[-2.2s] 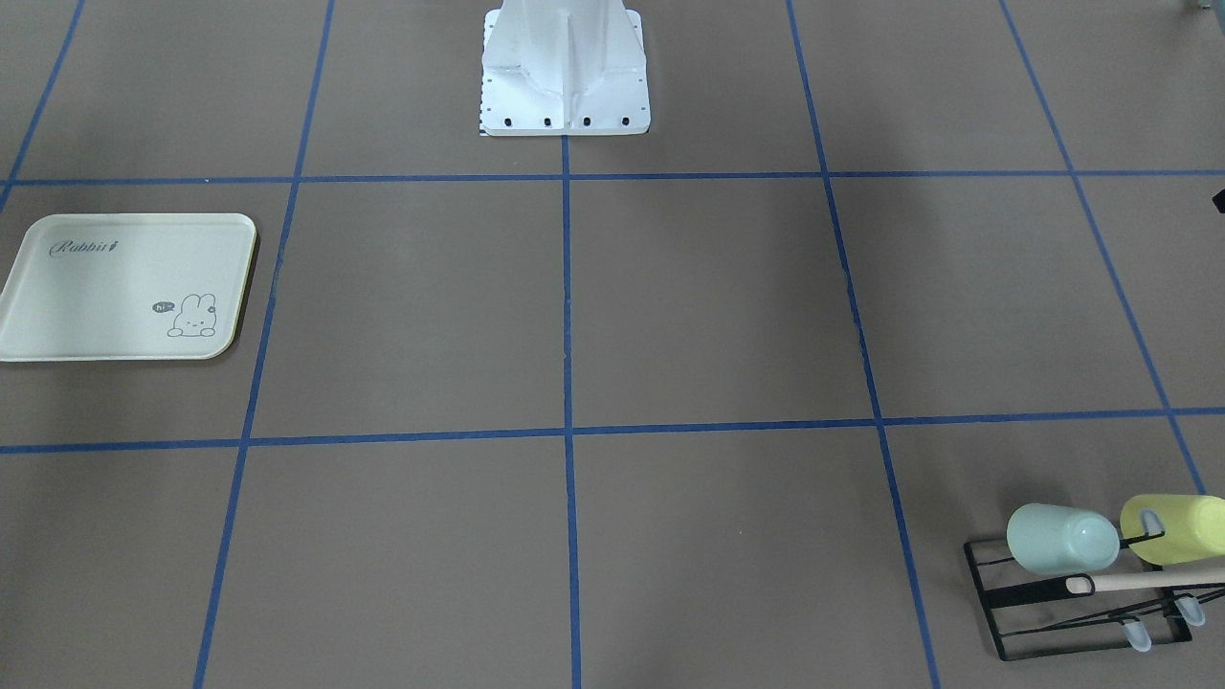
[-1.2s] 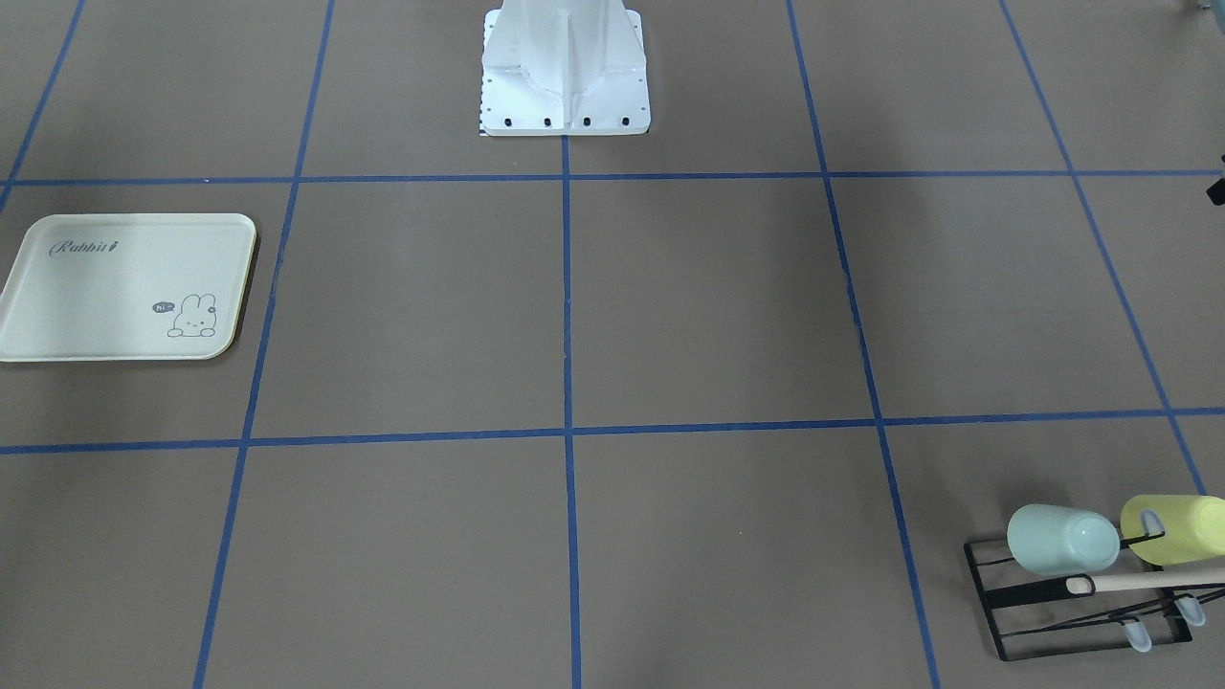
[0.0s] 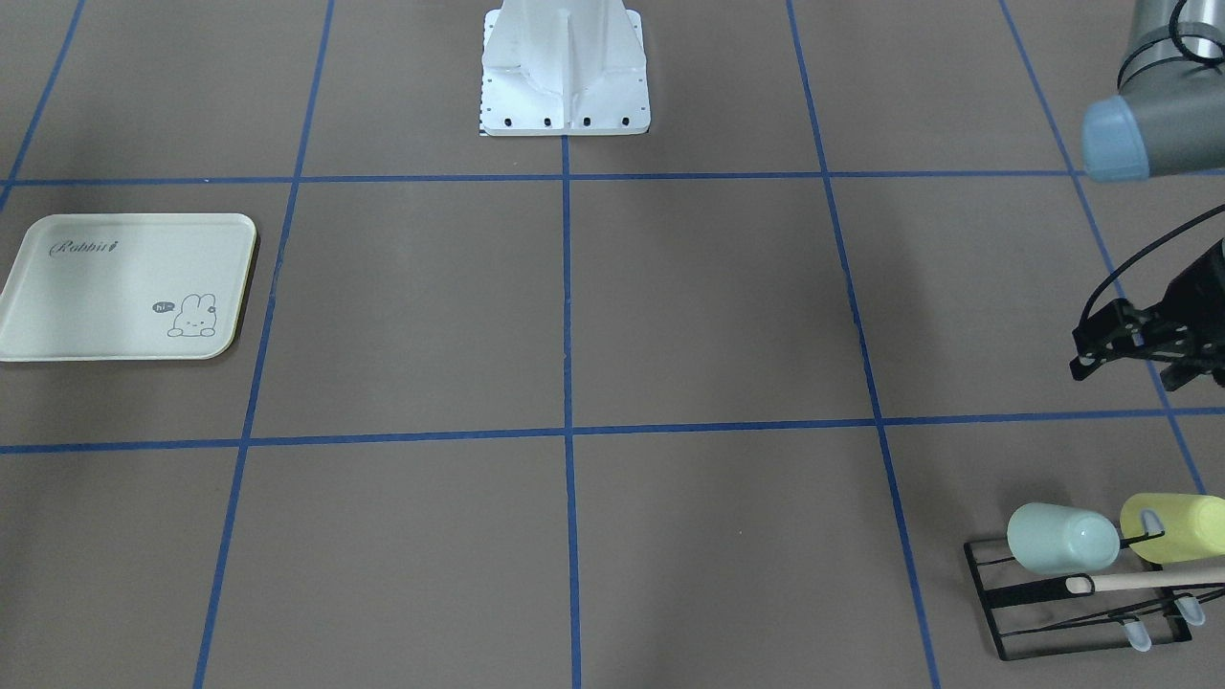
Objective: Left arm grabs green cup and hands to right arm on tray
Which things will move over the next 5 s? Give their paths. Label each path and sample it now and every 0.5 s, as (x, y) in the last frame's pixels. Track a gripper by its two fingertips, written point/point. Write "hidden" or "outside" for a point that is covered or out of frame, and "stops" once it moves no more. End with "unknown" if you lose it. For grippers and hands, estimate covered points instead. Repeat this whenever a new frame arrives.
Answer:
pale green cup: (1062, 538) (1062, 538) (1062, 538) (1062, 538) (1062, 538) (1062, 538) (1061, 539) (1060, 516) (1058, 449) (1057, 381) (963, 306)
black wire cup rack: (1095, 591) (1095, 591) (1095, 591) (1095, 591) (1095, 591) (1095, 592) (1095, 593) (1092, 587) (1084, 570) (1075, 553) (1072, 545)
yellow cup: (1177, 528) (1177, 528) (1177, 528) (1177, 528) (1177, 528) (1177, 529) (1177, 531) (1175, 528) (1169, 516) (1162, 504) (1160, 500)
robot's left gripper: (1164, 382)/(1080, 371) (1124, 443)/(1039, 433) (1104, 477)/(1023, 476) (1101, 490)/(1021, 494) (1117, 512)/(1035, 517) (1121, 522)/(1038, 528) (1114, 528)/(1039, 533) (1105, 531)/(1048, 535) (1127, 456)/(1071, 459) (1127, 366)/(1068, 367) (1027, 289)/(979, 293)
robot's right gripper: outside outside outside outside outside outside outside outside (8, 270)/outside (16, 272)/outside (79, 282)/(1, 305)

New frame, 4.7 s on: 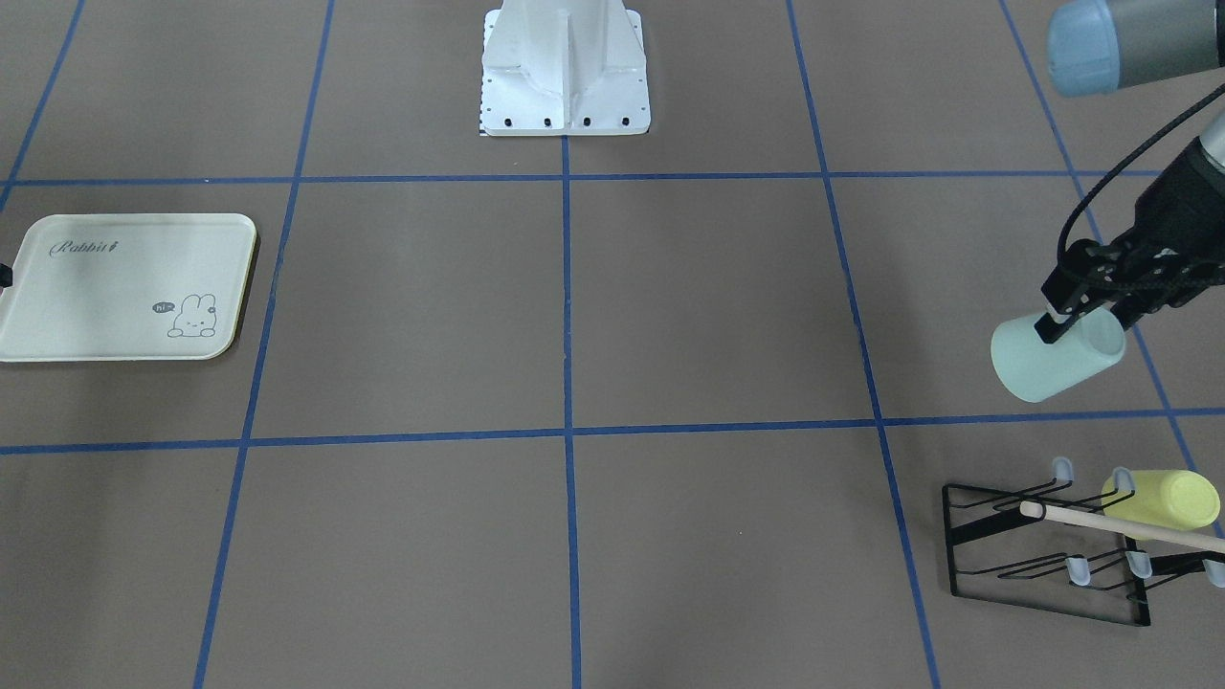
pale green cup: (1057, 354) (898, 273) (773, 221) (652, 172) (659, 149) (673, 127) (676, 102) (667, 76) (658, 54) (651, 46) (643, 38)
robot's left gripper: (1104, 335)/(1048, 337) (946, 254)/(904, 258) (777, 185)/(742, 189) (686, 156)/(665, 155) (699, 134)/(702, 133) (721, 129)/(735, 137) (680, 88)/(690, 100) (679, 64)/(687, 75) (683, 44)/(689, 54) (680, 31)/(685, 41) (669, 27)/(673, 38)
robot's right gripper: (25, 275)/outside (152, 288)/(81, 310) (365, 259)/(309, 279) (498, 174)/(461, 206) (526, 119)/(506, 159) (564, 71)/(550, 114) (593, 42)/(578, 88) stops

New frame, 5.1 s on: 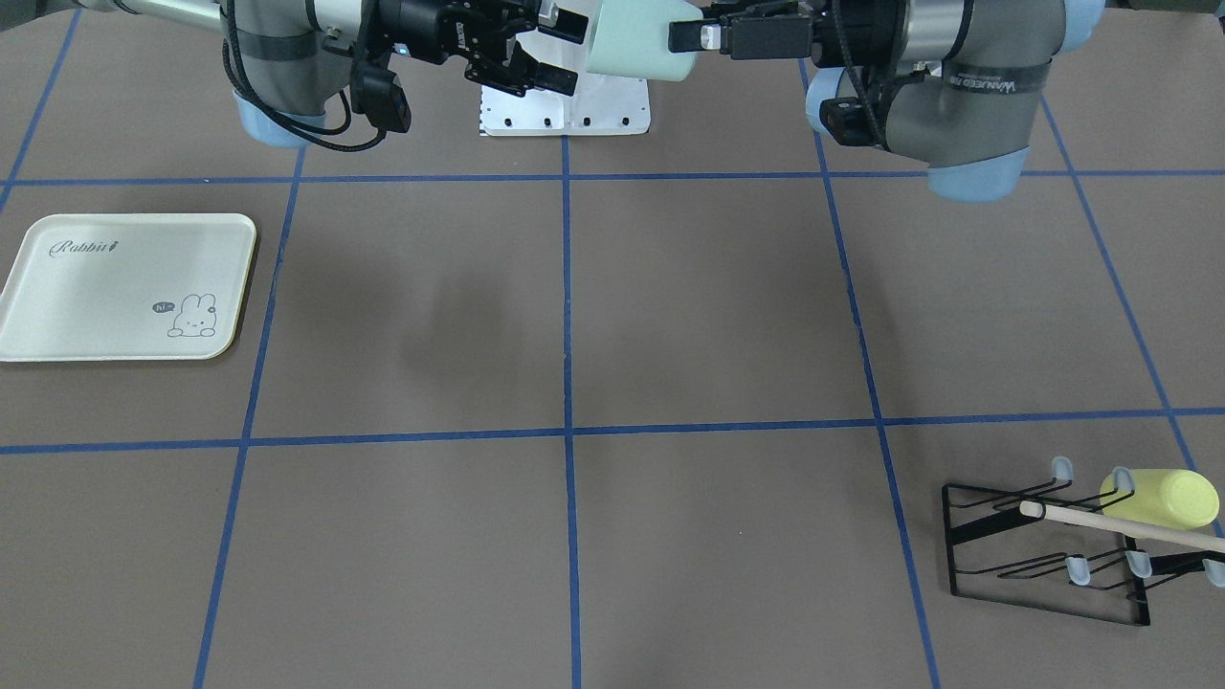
pale green cup: (641, 36) (629, 33) (617, 30) (605, 27) (586, 23) (564, 22) (423, 163) (288, 292) (209, 285) (129, 277) (77, 272)
robot's left gripper: (665, 25)/(668, 36) (648, 16)/(650, 26) (641, 15)/(643, 26) (631, 14)/(632, 27) (641, 4)/(643, 17) (668, 1)/(677, 13) (705, 59)/(722, 56) (735, 108)/(732, 98) (749, 138)/(730, 131) (774, 154)/(745, 150) (771, 147)/(740, 143)
robot's right gripper: (590, 34)/(581, 84) (594, 31)/(586, 79) (600, 24)/(597, 52) (598, 21)/(596, 46) (592, 28)/(592, 34) (565, 35)/(565, 37) (464, 162)/(464, 164) (263, 309)/(262, 310) (71, 314)/(70, 315) (52, 281)/(50, 281) (76, 272)/(74, 272)

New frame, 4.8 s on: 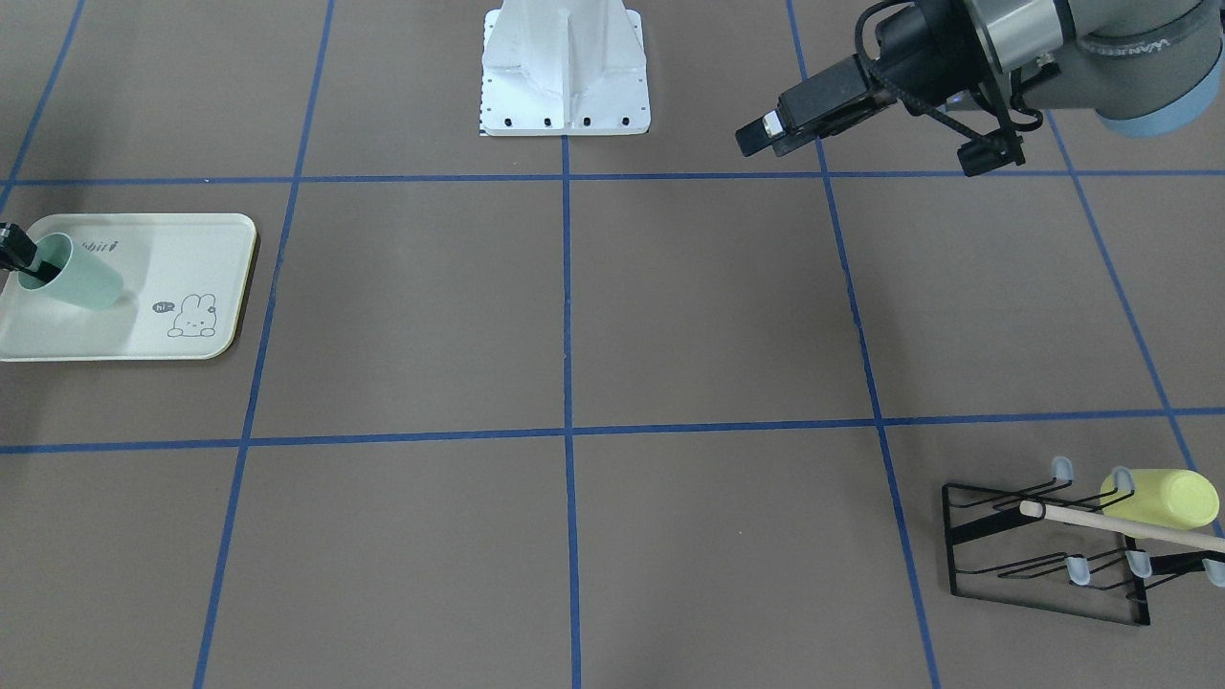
robot's left gripper: (772, 149)/(742, 146) (769, 145)/(738, 140) (767, 135)/(735, 128) (764, 125)/(731, 118) (764, 123)/(731, 119) (778, 157)/(744, 161) (917, 230)/(880, 231) (1102, 275)/(1049, 269) (1219, 256)/(1148, 248) outside/(1183, 217) outside/(1193, 199)
robot's right gripper: (70, 276)/(68, 276) (80, 273)/(78, 273) (82, 270)/(79, 270) (81, 265)/(76, 265) (92, 247)/(41, 247) (52, 238)/outside outside outside outside outside outside

